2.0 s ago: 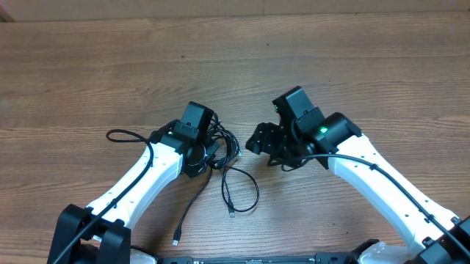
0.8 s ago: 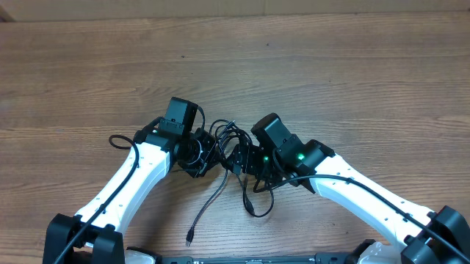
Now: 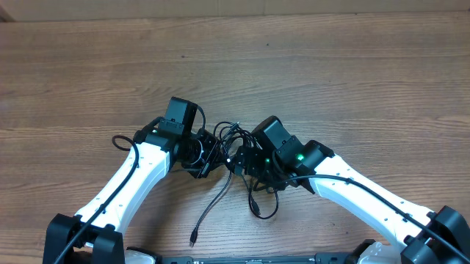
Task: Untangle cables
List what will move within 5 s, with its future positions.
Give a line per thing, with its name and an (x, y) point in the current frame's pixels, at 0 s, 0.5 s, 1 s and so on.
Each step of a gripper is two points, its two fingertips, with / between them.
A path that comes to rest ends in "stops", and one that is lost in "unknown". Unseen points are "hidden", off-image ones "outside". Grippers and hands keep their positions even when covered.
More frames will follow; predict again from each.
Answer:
tangled black cable bundle: (237, 159) (234, 166) (237, 161) (238, 160) (238, 162) (235, 166) (233, 166) (232, 166) (230, 166) (227, 165) (225, 164)
robot's left gripper: (225, 160)/(226, 160) (225, 167)/(225, 167) (231, 151)/(231, 151) (225, 144)/(225, 143) (223, 147)/(224, 147) (218, 153)/(218, 153) (213, 156)/(213, 154) (211, 156)/(211, 154) (210, 156)/(210, 154) (204, 159)/(204, 158) (204, 160)/(204, 159)
robot's right gripper: (232, 166)/(260, 177) (241, 159)/(269, 173) (255, 163)/(285, 174) (253, 154)/(285, 164) (262, 159)/(293, 173) (259, 168)/(289, 183) (249, 166)/(280, 180) (243, 162)/(272, 179) (241, 164)/(269, 182) (232, 161)/(258, 179) (224, 156)/(250, 173)

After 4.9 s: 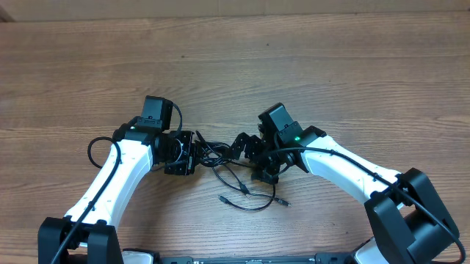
tangled black cable bundle: (225, 163) (224, 167) (220, 169) (219, 170) (220, 171) (220, 171) (231, 161) stops
robot's left gripper: (203, 160)/(203, 159) (203, 161)/(203, 158) (195, 131)/(207, 117) (222, 156)/(235, 153) (222, 163)/(223, 163) (220, 162)/(220, 162) (229, 145)/(230, 145) (228, 143)/(239, 139) (232, 141)/(240, 139) (237, 147)/(237, 147) (239, 143)/(239, 143)
robot's right gripper: (225, 157)/(251, 174) (245, 155)/(272, 172) (262, 159)/(291, 174) (281, 157)/(310, 173) (285, 158)/(315, 173) (275, 160)/(303, 175) (262, 156)/(283, 167) (267, 155)/(291, 165) (269, 154)/(295, 165) (269, 154)/(295, 165) (260, 151)/(283, 164)

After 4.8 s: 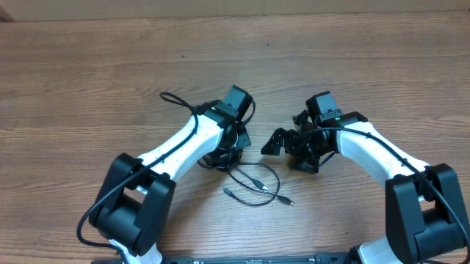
tangled black cable bundle: (230, 162) (235, 156) (238, 152) (238, 149) (239, 148) (240, 149) (240, 150) (240, 150) (242, 153) (244, 156) (245, 158)
robot's left gripper: (234, 149)/(235, 149) (241, 141)/(242, 141) (242, 140)/(242, 140) (242, 142)/(242, 142) (243, 153)/(243, 153) (219, 135)/(251, 125) (237, 134)/(252, 127) (248, 136)/(248, 136) (237, 139)/(237, 139) (222, 147)/(253, 147) (210, 149)/(233, 136)
robot's right gripper: (264, 153)/(290, 166) (255, 147)/(274, 160) (248, 151)/(266, 159) (251, 142)/(265, 150) (258, 138)/(272, 146) (264, 148)/(292, 162) (269, 149)/(299, 163) (270, 157)/(300, 169) (258, 160)/(287, 170) (261, 156)/(290, 166) (268, 153)/(299, 164)

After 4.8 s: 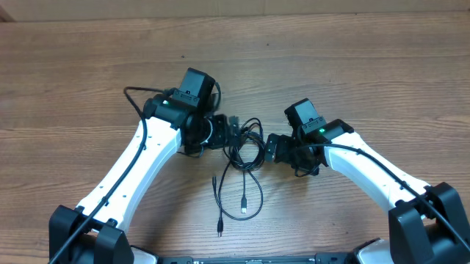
tangled black cable bundle: (245, 158) (246, 158) (247, 158) (246, 153) (252, 143) (257, 146) (261, 150) (265, 151) (259, 158) (251, 153) (259, 150)
robot's left gripper: (209, 147)/(240, 139) (212, 161)/(237, 138) (236, 159)/(236, 158) (233, 145)/(233, 145) (236, 139)/(236, 139) (242, 140)/(242, 140) (249, 144)/(249, 144) (250, 149)/(250, 149) (244, 155)/(244, 155) (238, 147)/(238, 147) (252, 144)/(252, 144)
robot's right gripper: (265, 156)/(296, 165) (275, 153)/(306, 166) (284, 149)/(313, 164) (271, 152)/(300, 165) (287, 146)/(302, 148) (282, 141)/(293, 139) (283, 133)/(286, 132) (293, 125)/(295, 125) (312, 123)/(315, 124) (315, 123)/(326, 126) (288, 136)/(300, 136)

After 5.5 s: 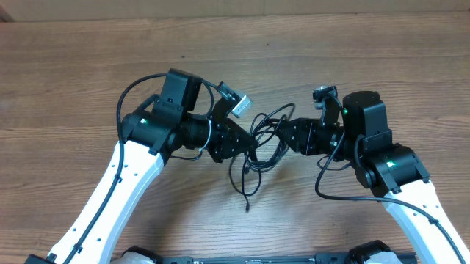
tangled black cable bundle: (267, 147) (268, 146) (274, 161) (253, 139) (251, 129) (250, 129) (252, 126) (254, 122) (253, 119) (250, 120) (244, 143)
robot's left gripper: (257, 145)/(257, 145) (258, 144)/(259, 144) (261, 158)/(261, 158) (249, 127)/(249, 128) (244, 116)/(244, 116) (243, 115)/(243, 115) (244, 112)/(244, 111) (249, 113)/(249, 113) (248, 112)/(248, 112) (241, 124)/(242, 123) (213, 130)/(236, 110)
robot's right gripper: (277, 129)/(288, 128) (283, 122)/(289, 121) (311, 103)/(322, 105) (303, 117)/(324, 123) (274, 138)/(294, 148) (273, 135)/(286, 151) (262, 130)/(273, 147) (263, 124)/(265, 129) (263, 122)/(263, 122) (252, 124)/(252, 124) (253, 130)/(253, 130)

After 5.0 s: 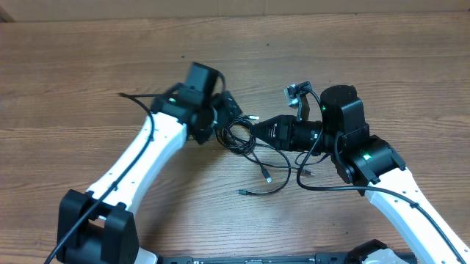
tangled black cable bundle: (244, 143) (243, 143) (244, 143) (244, 143) (243, 142) (240, 143) (238, 144) (219, 175) (217, 181) stops
robot's left gripper: (213, 130)/(236, 110) (206, 129)/(226, 109) (211, 142)/(230, 123) (214, 152)/(228, 134) (225, 141)/(225, 141) (225, 124)/(225, 124) (227, 134)/(227, 134) (206, 163)/(208, 157) (187, 181)/(195, 146) (208, 161)/(216, 148) (218, 169)/(223, 163)
robot's right gripper: (253, 130)/(253, 130) (265, 137)/(275, 141) (270, 139)/(288, 145) (272, 141)/(293, 148) (272, 141)/(295, 150) (272, 144)/(293, 152) (276, 150)/(277, 151) (273, 156)/(273, 156) (270, 153)/(276, 158) (273, 155)/(279, 160) (274, 155)/(281, 159)

